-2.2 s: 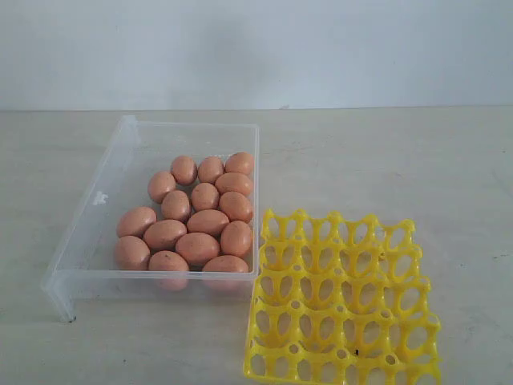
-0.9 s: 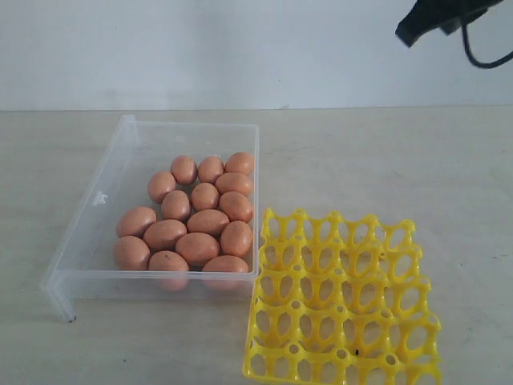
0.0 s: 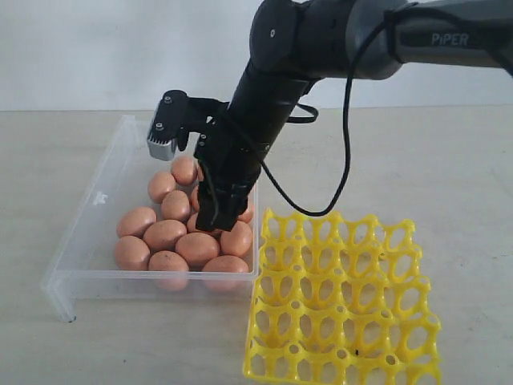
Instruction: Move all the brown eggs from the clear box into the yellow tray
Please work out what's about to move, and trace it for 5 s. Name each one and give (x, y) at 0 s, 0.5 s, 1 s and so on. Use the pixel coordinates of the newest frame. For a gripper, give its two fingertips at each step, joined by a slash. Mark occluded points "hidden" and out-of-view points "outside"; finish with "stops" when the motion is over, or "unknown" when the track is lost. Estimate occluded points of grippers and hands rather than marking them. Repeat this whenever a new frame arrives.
brown egg: (197, 249) (197, 249) (198, 247) (234, 208) (278, 159) (326, 112) (383, 77) (281, 176) (279, 190) (277, 199) (277, 204)
brown egg: (168, 270) (168, 270) (166, 270) (170, 266) (175, 262) (182, 259) (193, 261) stops
brown egg: (131, 253) (131, 253) (128, 255) (131, 255) (136, 256) (140, 256) stops
robot's right gripper: (204, 226)/(208, 199) (182, 249)/(188, 216) (192, 268)/(198, 236) (189, 247)/(197, 221) (174, 192)/(195, 170) (318, 113)/(356, 107) (370, 67)/(381, 80) (269, 179)/(281, 172) (267, 201)/(282, 189) (261, 209)/(277, 195) (264, 209)/(280, 195)

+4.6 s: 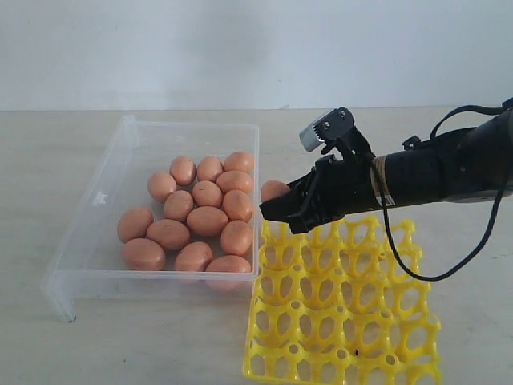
brown egg: (277, 201) (277, 205) (277, 218) (278, 215) (283, 213) (289, 211) stops
robot's right gripper: (264, 209)/(280, 195) (265, 210)/(281, 195) (266, 229)/(281, 216) (264, 229)/(283, 213) (266, 220)/(289, 202) (267, 200)/(294, 180) (268, 123)/(300, 102) (196, 79)/(197, 79) (158, 111)/(159, 111) (220, 195)/(220, 195) (190, 218)/(193, 185)

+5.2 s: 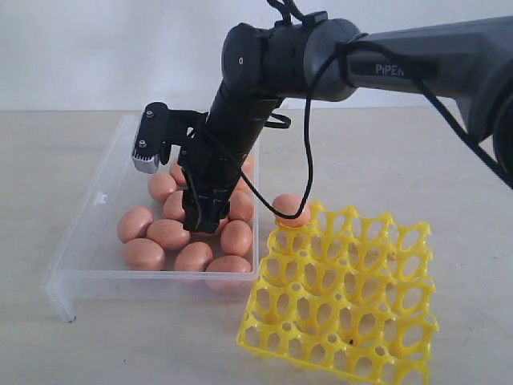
brown egg: (208, 221) (207, 223) (206, 226) (208, 220) (218, 185) (313, 162) (408, 138) (376, 124) (345, 172) (334, 198) (331, 209)
brown egg: (135, 225) (135, 225) (135, 225) (136, 225) (146, 225) stops
robot's right gripper: (190, 225)/(194, 192) (192, 236)/(197, 204) (197, 241)/(202, 217) (194, 232)/(201, 208) (199, 198)/(211, 175) (227, 86)/(255, 79) (404, 119)/(429, 141) (363, 90)/(375, 101) (333, 170)/(348, 167) (318, 205)/(334, 196) (314, 209)/(330, 202)

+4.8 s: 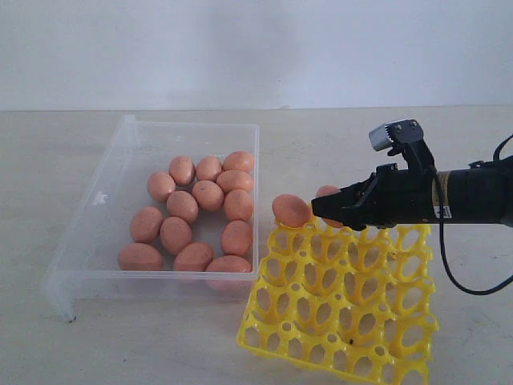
robot's right gripper: (314, 206)/(330, 199) (314, 201)/(331, 195) (313, 199)/(333, 191) (314, 184)/(334, 176) (271, 75)/(287, 67) (95, 51)/(96, 50) (193, 181)/(193, 181) (183, 257)/(200, 224) (171, 224)/(201, 202) (164, 244)/(193, 223) (161, 241)/(186, 224)

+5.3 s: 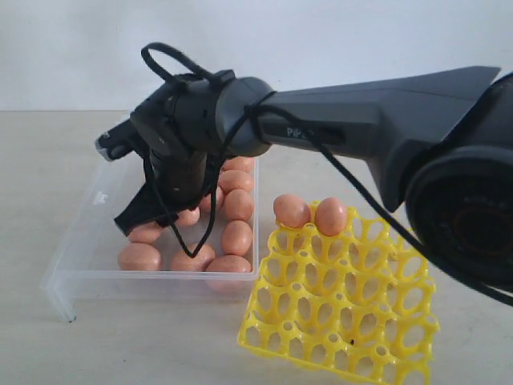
brown egg: (181, 212) (159, 132) (191, 76) (397, 106) (409, 115) (383, 189) (363, 209) (362, 212) (360, 219) (362, 223) (362, 223)
brown egg: (147, 229) (154, 232) (162, 233) (167, 227) stops
robot's right gripper: (169, 220)/(192, 202) (131, 108)/(163, 92) (161, 86)/(198, 73) (405, 92)/(436, 101) (389, 106)/(400, 115) (385, 183)/(401, 183) (357, 203)/(375, 193) (344, 220)/(361, 211) (345, 216)/(362, 208) (330, 172)/(352, 164) (200, 82)/(201, 81)

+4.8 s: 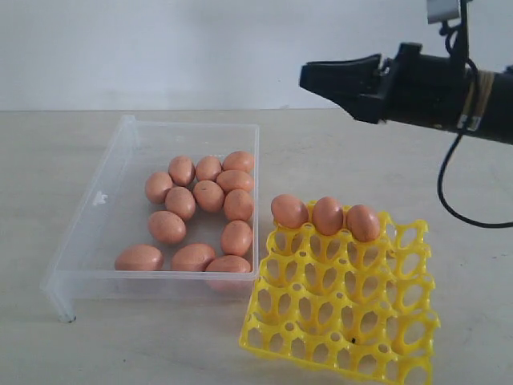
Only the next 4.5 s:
brown egg: (193, 261) (193, 261) (193, 261) (193, 261) (193, 261) (193, 261) (191, 261) (183, 201) (224, 138) (342, 93)
robot's right gripper: (298, 72)/(299, 71) (134, 105)/(135, 104) (262, 143)/(263, 143) (192, 235)/(192, 234) (180, 244)/(174, 212) (189, 265)/(183, 233) (186, 282)/(182, 254) (179, 267)/(179, 239) (193, 120)/(214, 101) (292, 47)/(315, 57)

